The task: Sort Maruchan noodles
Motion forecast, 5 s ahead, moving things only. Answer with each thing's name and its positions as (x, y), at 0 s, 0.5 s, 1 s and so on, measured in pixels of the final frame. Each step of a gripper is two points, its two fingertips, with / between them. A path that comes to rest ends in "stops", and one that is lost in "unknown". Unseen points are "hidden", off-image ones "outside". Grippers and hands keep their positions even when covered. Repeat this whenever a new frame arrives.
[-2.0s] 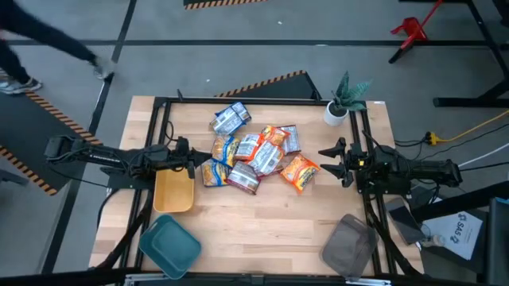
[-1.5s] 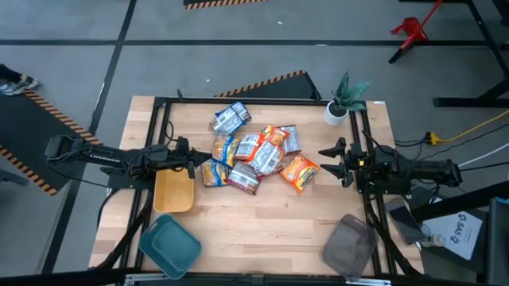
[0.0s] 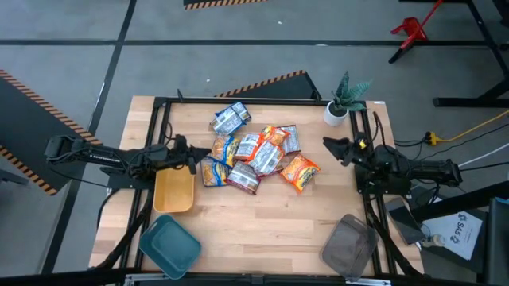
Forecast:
robot's left gripper: (212, 150)/(212, 150) (211, 145)/(211, 145) (200, 122)/(199, 124) (212, 124)/(210, 132) (220, 138)/(221, 144) (252, 158)/(253, 164) (254, 163)/(256, 169) (254, 157)/(257, 163) stops
robot's right gripper: (323, 142)/(323, 138) (323, 142)/(323, 139) (318, 139)/(320, 132) (283, 163)/(289, 149) (269, 157)/(275, 141) (275, 158)/(283, 144) (275, 161)/(282, 147) (274, 166)/(280, 154) (269, 160)/(280, 150) (261, 162)/(272, 155) (263, 158)/(266, 156)

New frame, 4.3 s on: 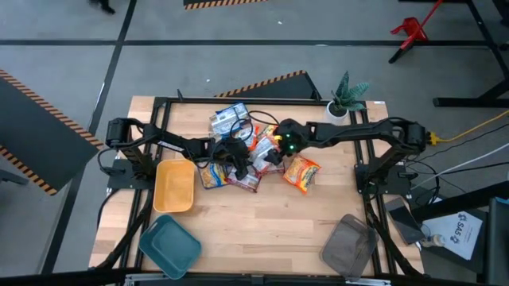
orange noodle packet: (263, 153) (263, 153) (263, 149) (254, 162) (239, 178) (222, 201) (207, 227) (189, 243) (177, 240) (180, 244) (174, 252)
robot's left gripper: (250, 157)/(253, 163) (251, 156)/(253, 162) (251, 158)/(253, 163) (226, 137)/(225, 142) (198, 131)/(194, 137) (196, 131)/(192, 136) (196, 131)/(192, 136) (197, 132)/(192, 136) (196, 132)/(192, 137) stops
robot's right gripper: (264, 159)/(275, 151) (263, 160)/(270, 156) (263, 153)/(266, 152) (256, 167)/(259, 165) (245, 184)/(247, 182) (219, 213)/(221, 208) (214, 236)/(216, 231) (192, 253)/(193, 247) (183, 245)/(183, 239) (185, 252)/(185, 243) (183, 250)/(182, 235)

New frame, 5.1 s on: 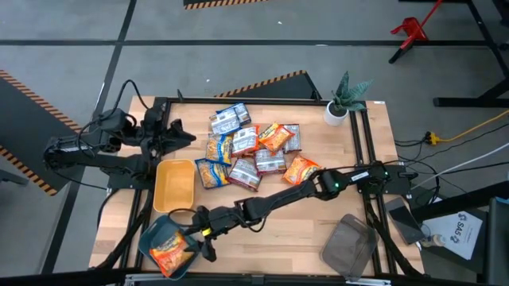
orange noodle packet: (245, 141) (245, 141) (245, 141) (245, 141) (245, 141) (245, 141) (244, 141) (242, 140) (227, 160) (204, 194) (184, 222)
robot's left gripper: (196, 140)/(191, 144) (201, 135)/(199, 139) (227, 140)/(229, 143) (231, 144)/(234, 147) (232, 151)/(233, 153) (234, 150)/(235, 151) (234, 149)/(236, 150) (235, 150)/(236, 151) (228, 140)/(228, 141) (190, 123)/(188, 124) (168, 118)/(165, 119)
robot's right gripper: (184, 250)/(183, 236) (229, 181)/(233, 169) (260, 133)/(270, 125) (251, 138)/(260, 133) (252, 140)/(264, 137) (246, 135)/(259, 133) (242, 139)/(253, 138) (246, 142)/(249, 142) (235, 139)/(237, 139) (209, 183)/(210, 181) (189, 227)/(189, 225)

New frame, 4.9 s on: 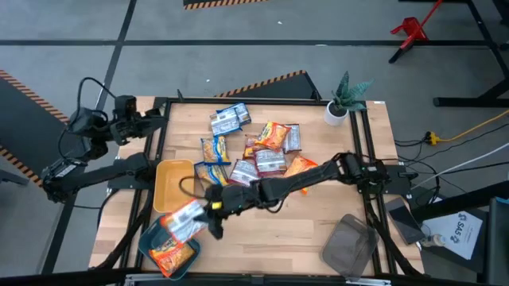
orange noodle packet: (185, 222) (180, 224) (175, 228) (174, 237) (177, 244) (179, 239) (180, 234) (181, 234) (176, 239) (176, 246) (179, 243)
robot's left gripper: (168, 118)/(165, 119) (168, 118)/(165, 119) (168, 118)/(165, 119) (168, 118)/(165, 119) (171, 120)/(169, 120) (178, 125)/(177, 125) (184, 144)/(184, 144) (184, 144)/(184, 144) (184, 143)/(184, 143) (184, 140)/(184, 140) (177, 133)/(176, 133)
robot's right gripper: (193, 219)/(193, 217) (184, 232)/(184, 230) (186, 224)/(186, 221) (187, 232)/(186, 229) (190, 239)/(187, 231) (188, 245)/(183, 234) (191, 219)/(192, 209) (198, 221)/(202, 213) (182, 239)/(181, 229) (188, 249)/(185, 239) (194, 225)/(195, 216)

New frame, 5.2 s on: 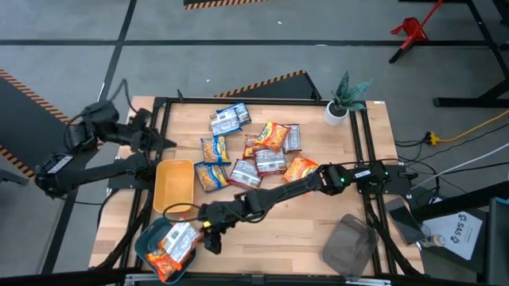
orange noodle packet: (180, 241) (181, 240) (181, 240) (181, 240) (181, 240) (181, 240) (180, 242) (175, 250) (170, 255) (168, 258) (164, 266)
robot's left gripper: (177, 146)/(176, 146) (186, 167)/(186, 168) (195, 195)/(192, 199) (200, 213)/(194, 219) (192, 222)/(186, 226) (193, 224)/(186, 228) (188, 228)/(182, 232) (181, 239)/(176, 241) (159, 257)/(154, 261) (163, 257)/(158, 263) (165, 260)/(161, 267)
robot's right gripper: (198, 240)/(199, 232) (236, 242)/(239, 232) (275, 251)/(280, 240) (285, 265)/(291, 256) (282, 269)/(288, 260) (283, 267)/(289, 258) (284, 267)/(289, 257) (286, 264)/(291, 254) (284, 260)/(289, 250) stops

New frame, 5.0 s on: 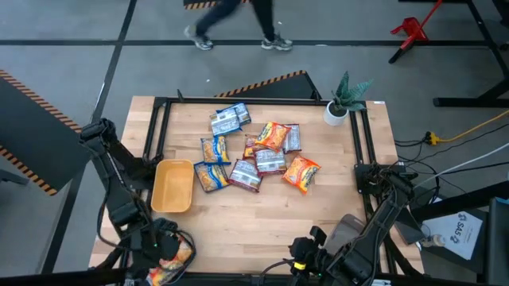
orange noodle packet: (172, 256) (172, 254) (176, 249) (181, 243) (181, 243) (181, 243) (181, 243) (181, 243) (181, 243) (181, 242) (181, 237)
orange noodle packet: (164, 266) (162, 266) (165, 260) (170, 255) (172, 255) (172, 255) (174, 256) (174, 256) (175, 256) (177, 251) (177, 244)
teal container: (165, 250) (165, 250) (169, 247) (173, 243) (173, 243) (173, 243) (173, 243) (173, 243) (173, 243) (174, 242) (175, 237)
robot's left gripper: (165, 260)/(161, 267) (143, 284)/(143, 284) (154, 274)/(154, 274) (164, 265)/(164, 265) (167, 242)/(167, 242) (162, 232)/(162, 236) (151, 267)/(149, 271) outside (167, 271)/(154, 284) (171, 266)/(160, 281) (173, 248)/(166, 263)
robot's right gripper: (283, 258)/(288, 248) (282, 257)/(287, 247) (282, 257)/(287, 246) (276, 251)/(280, 240) (210, 265)/(207, 254) (196, 256)/(193, 243) (202, 268)/(200, 250) (207, 271)/(207, 252) (212, 272)/(215, 253) stops

